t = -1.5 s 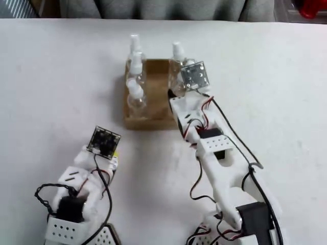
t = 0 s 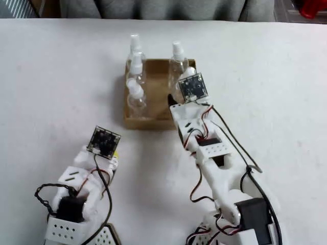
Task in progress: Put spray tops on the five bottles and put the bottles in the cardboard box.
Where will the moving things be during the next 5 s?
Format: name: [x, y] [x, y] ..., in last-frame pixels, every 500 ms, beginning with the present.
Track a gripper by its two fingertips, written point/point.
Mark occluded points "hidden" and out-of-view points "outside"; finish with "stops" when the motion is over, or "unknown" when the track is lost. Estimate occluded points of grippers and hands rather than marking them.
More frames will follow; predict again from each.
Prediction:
right gripper: [170, 94]/[192, 90] [167, 93]/[190, 90] [165, 93]/[188, 89] [165, 92]/[188, 89] [166, 92]/[189, 89] [168, 92]/[190, 89] [169, 91]/[191, 89] [169, 90]/[193, 89] [169, 91]/[193, 89] [169, 93]/[201, 89] [169, 92]/[205, 87]

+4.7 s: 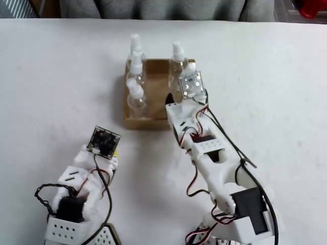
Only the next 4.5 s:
left gripper: [109, 149]/[115, 152] [109, 149]/[115, 152] [109, 148]/[115, 151] [109, 148]/[115, 150] [109, 147]/[115, 150] [109, 147]/[115, 150] [106, 157]/[112, 159] [104, 163]/[110, 165] stops
right gripper: [170, 93]/[205, 89] [168, 91]/[205, 86] [170, 95]/[210, 88] [178, 118]/[215, 111] [186, 136]/[200, 132] [190, 161]/[198, 160] [190, 167]/[197, 166] [191, 171]/[197, 170] stops

